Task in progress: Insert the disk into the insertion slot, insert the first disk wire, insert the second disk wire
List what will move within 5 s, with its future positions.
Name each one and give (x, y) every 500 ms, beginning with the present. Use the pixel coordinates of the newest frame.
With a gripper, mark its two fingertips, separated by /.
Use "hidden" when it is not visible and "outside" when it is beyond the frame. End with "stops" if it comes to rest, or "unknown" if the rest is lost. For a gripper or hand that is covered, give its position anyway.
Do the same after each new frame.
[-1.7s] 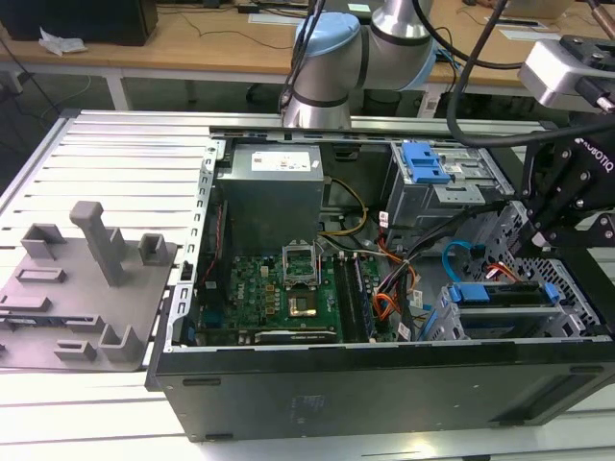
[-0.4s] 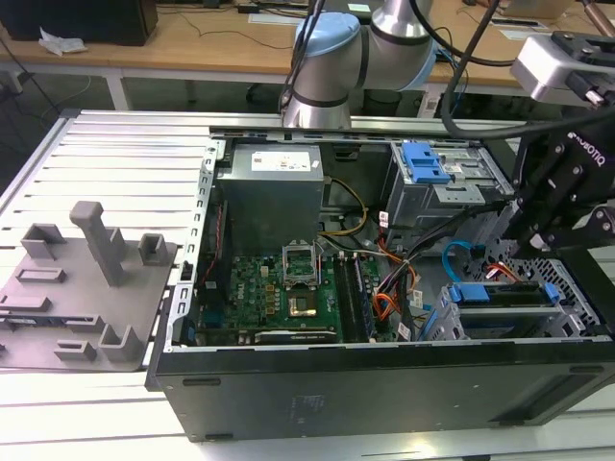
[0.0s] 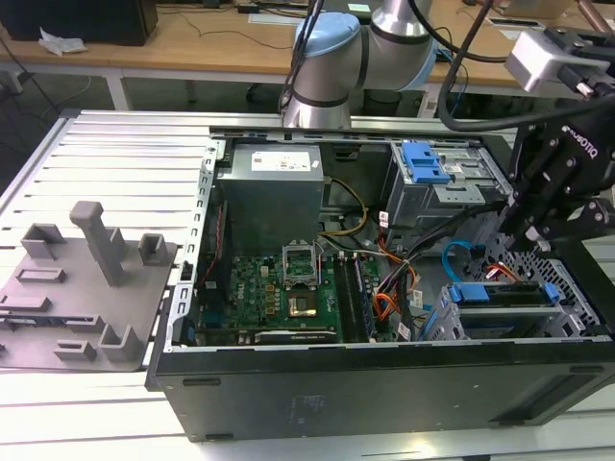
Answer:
black Robotiq gripper: (501, 230)/(511, 249) (496, 225)/(507, 244) (488, 224)/(499, 243) (477, 231)/(486, 252) (469, 239)/(477, 260) (465, 245)/(473, 265) (466, 249)/(470, 264) (467, 254)/(469, 262) (470, 258)/(472, 267) (472, 263)/(474, 271) (474, 268)/(477, 276)

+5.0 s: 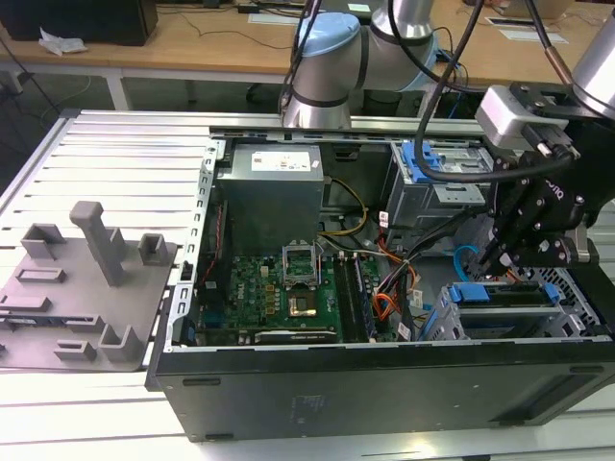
blue SATA data cable: (468, 262) (469, 263) (471, 264) (472, 265) (473, 266) (475, 266) (478, 265) stops
black Robotiq gripper: (474, 268)/(477, 276) (477, 270)/(480, 278) (480, 273)/(483, 281) (484, 275)/(486, 283) (487, 278)/(490, 286) (491, 278)/(494, 287) (496, 277)/(499, 286) stops

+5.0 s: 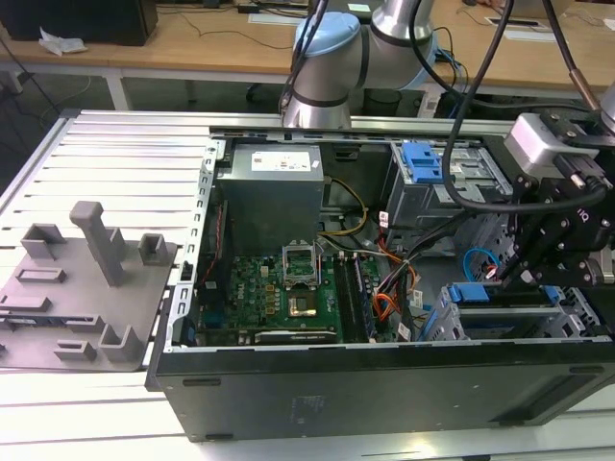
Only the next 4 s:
black Robotiq gripper: (499, 276)/(502, 284) (499, 275)/(502, 284) (498, 276)/(501, 284) (497, 278)/(500, 286) (496, 279)/(499, 288) (496, 280)/(499, 289) (501, 268)/(507, 280) (504, 259)/(511, 273) (500, 258)/(506, 273)

